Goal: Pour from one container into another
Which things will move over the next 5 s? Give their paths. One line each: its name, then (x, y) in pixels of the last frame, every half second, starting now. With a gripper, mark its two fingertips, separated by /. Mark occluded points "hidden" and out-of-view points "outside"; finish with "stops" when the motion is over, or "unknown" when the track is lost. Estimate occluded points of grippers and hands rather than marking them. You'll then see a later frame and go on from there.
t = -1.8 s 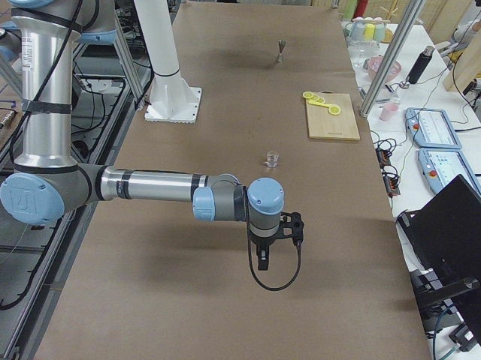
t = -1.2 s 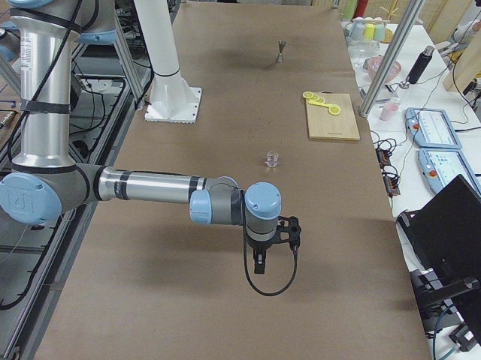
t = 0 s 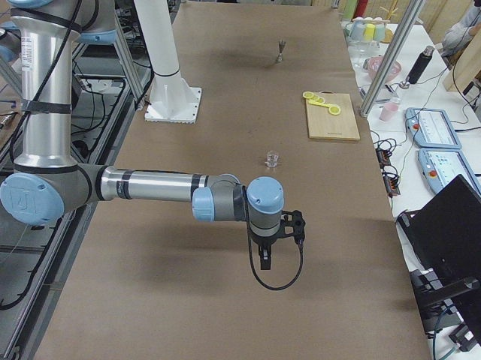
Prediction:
robot's left gripper: outside/(271, 2) outside outside outside (257, 8)/(263, 11) (254, 18)/(261, 22) (253, 26)/(258, 31) (254, 29)/(257, 35) (257, 33)/(261, 39) (261, 35)/(264, 42) (262, 38)/(265, 45)
robot's right gripper: (264, 237)/(265, 264) (265, 236)/(267, 263) (270, 235)/(274, 262) (271, 234)/(277, 260) (271, 221)/(278, 246) (268, 209)/(277, 233) (261, 197)/(277, 215) (256, 187)/(275, 202) (251, 180)/(272, 190) (249, 181)/(270, 189) (251, 179)/(272, 186)

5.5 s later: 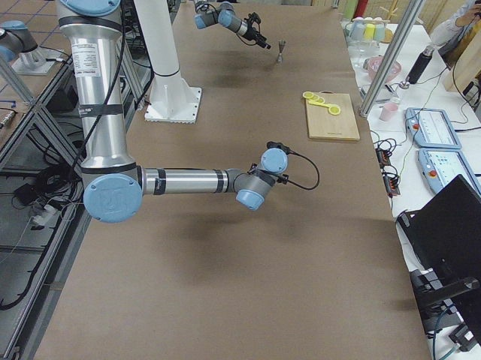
robot's left gripper: (266, 41)/(270, 48) (268, 43)/(271, 50) (269, 44)/(273, 51) (272, 45)/(276, 52) (273, 46)/(277, 53) (275, 47)/(280, 54) (278, 47)/(283, 54) (279, 48)/(284, 54) (281, 49)/(284, 53) (283, 50)/(285, 52) (288, 45)/(289, 47)
robot's right gripper: (258, 174)/(278, 180) (265, 171)/(284, 178) (268, 168)/(288, 173) (267, 167)/(286, 171) (265, 168)/(285, 171) (265, 171)/(285, 173) (266, 170)/(286, 172) (266, 167)/(286, 169) (266, 163)/(285, 166) stops

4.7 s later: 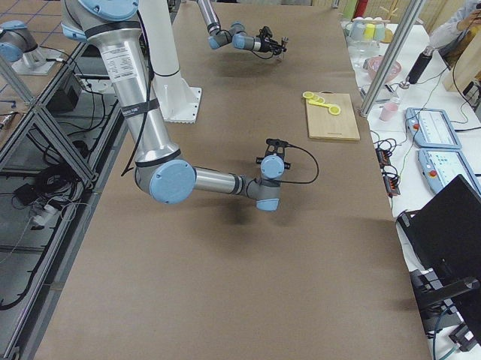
steel jigger: (283, 48) (290, 49) (296, 50) (298, 53) (295, 61) (291, 68) (281, 74) (265, 79) (264, 81) (264, 83) (263, 85)
robot's left gripper: (285, 48)/(286, 50) (291, 44)/(292, 47) (298, 51)/(298, 54) (300, 55)/(299, 57) (300, 64)/(299, 67) (295, 71)/(293, 73) (284, 78)/(282, 80) (269, 83)/(265, 85) (266, 89)/(262, 90) stops
robot's right gripper: (265, 160)/(283, 164) (265, 160)/(283, 163) (265, 159)/(282, 163) (268, 160)/(279, 162) (269, 160)/(278, 162) (269, 155)/(279, 157) (271, 151)/(281, 153) (274, 152)/(284, 154) (275, 152)/(285, 154) (274, 147)/(284, 148) (272, 147)/(282, 149)

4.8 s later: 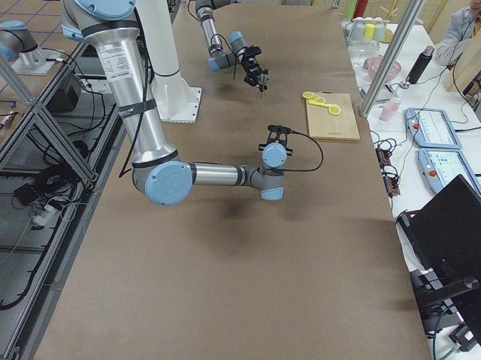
robot's right gripper: (271, 147)/(281, 149) (272, 147)/(282, 149) (273, 146)/(283, 147) (275, 142)/(285, 143) (278, 130)/(288, 132) (276, 114)/(286, 116) (267, 102)/(277, 104) (266, 94)/(276, 95) (267, 89)/(277, 90) (263, 89)/(272, 90) (262, 89)/(272, 90)

